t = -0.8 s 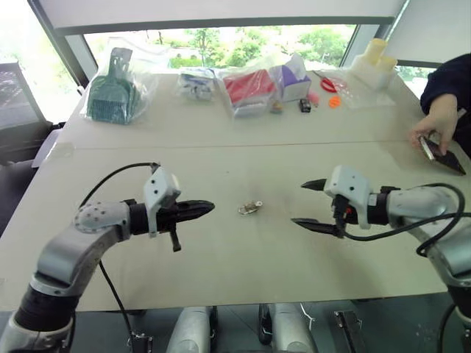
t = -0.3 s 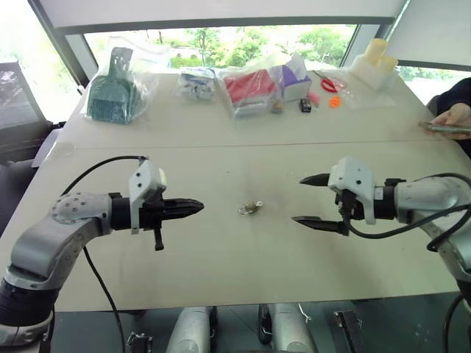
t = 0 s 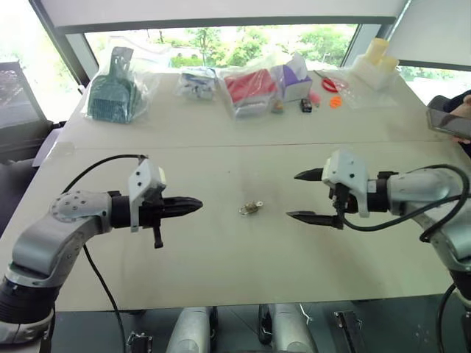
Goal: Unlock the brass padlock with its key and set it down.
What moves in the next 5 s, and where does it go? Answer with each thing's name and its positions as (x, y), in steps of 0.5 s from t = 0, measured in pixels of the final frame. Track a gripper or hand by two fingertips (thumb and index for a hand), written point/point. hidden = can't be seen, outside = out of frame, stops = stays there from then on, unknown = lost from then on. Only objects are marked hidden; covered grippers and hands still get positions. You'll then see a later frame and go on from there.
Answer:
brass padlock: (249, 209) (249, 209) (252, 209) (254, 207) (240, 213) (227, 192) (227, 172) stops
small silver key: (258, 204) (258, 204) (261, 204) (263, 204) (250, 211) (238, 192) (239, 174) (240, 173) (240, 170) (241, 172) hidden
smartphone: (450, 124) (458, 123) (459, 129) (459, 133) (453, 132) stops
left gripper: (202, 203)/(202, 205) (219, 205)/(224, 224) (243, 194)/(253, 218) (256, 195)/(263, 211) (246, 207)/(249, 216) (234, 187)/(235, 197) (235, 167)/(235, 178) (237, 166)/(237, 177) stops
right gripper: (294, 177)/(286, 213) (290, 180)/(282, 216) (296, 187)/(284, 223) (299, 189)/(286, 224) (289, 183)/(277, 219) (261, 165)/(254, 203) (241, 164)/(240, 182) (238, 171)/(238, 174) (238, 168)/(238, 170) (234, 157)/(236, 176) (228, 158)/(231, 174)
human hand: (453, 113)/(453, 139) outside outside (461, 137)/(468, 152) (457, 130)/(457, 145) (457, 125)/(453, 140) (460, 125)/(456, 140) (458, 126)/(450, 138) (455, 127)/(444, 137) (453, 127)/(441, 136) (451, 129)/(439, 137)

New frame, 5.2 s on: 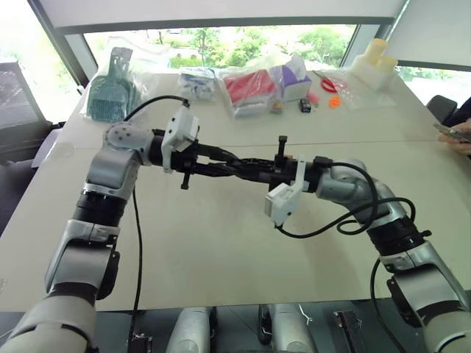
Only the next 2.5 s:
left gripper: (240, 161)/(237, 173) (238, 160)/(237, 175) (227, 150)/(227, 165) (225, 168)/(225, 173) (225, 170)/(224, 172) (219, 173)/(218, 175)
human hand: (450, 129)/(439, 138) (450, 131)/(450, 149) (454, 126)/(451, 147) stops

